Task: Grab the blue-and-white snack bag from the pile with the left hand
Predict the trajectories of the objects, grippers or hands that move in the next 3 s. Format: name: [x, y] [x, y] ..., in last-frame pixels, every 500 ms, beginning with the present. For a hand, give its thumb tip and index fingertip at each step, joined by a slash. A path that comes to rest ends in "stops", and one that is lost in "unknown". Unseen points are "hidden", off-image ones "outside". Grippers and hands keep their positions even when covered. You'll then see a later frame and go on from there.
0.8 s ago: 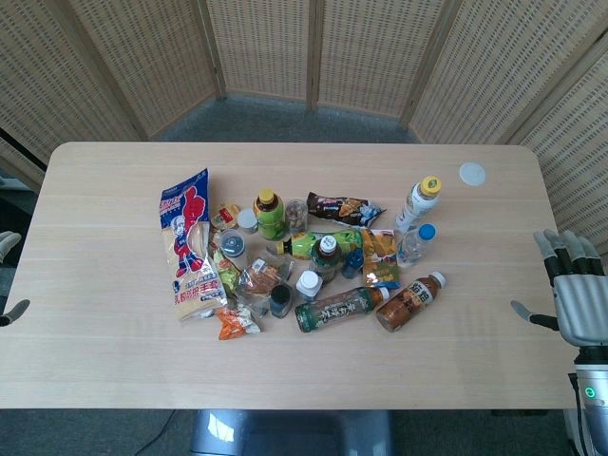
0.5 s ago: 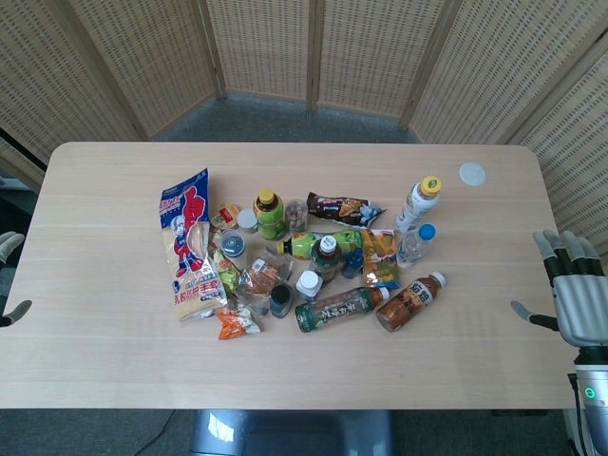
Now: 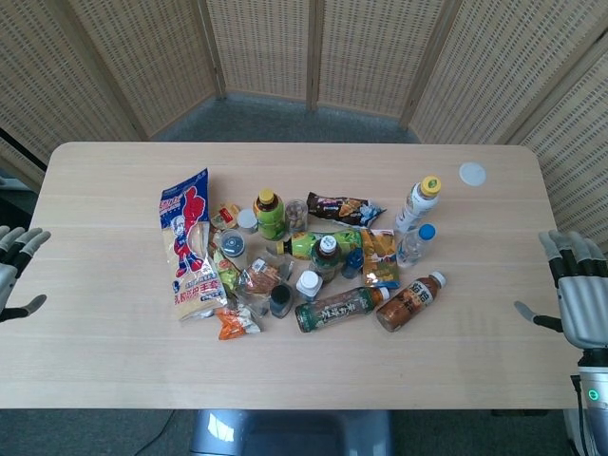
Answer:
blue-and-white snack bag: [191, 247] [191, 247] [191, 247] [191, 247] [192, 247] [188, 256] [178, 246]
left robot hand: [44, 297]/[48, 234] [92, 291]/[110, 237] [128, 281]/[151, 231] [161, 272]/[190, 226] [185, 270]/[211, 233] [188, 271]/[205, 247] [180, 256]/[185, 238]
right robot hand: [517, 303]/[541, 234] [534, 308]/[566, 238] [550, 312]/[587, 243] [568, 316]/[605, 248] [585, 321]/[606, 253] [586, 320]/[606, 253] [580, 319]/[606, 250]

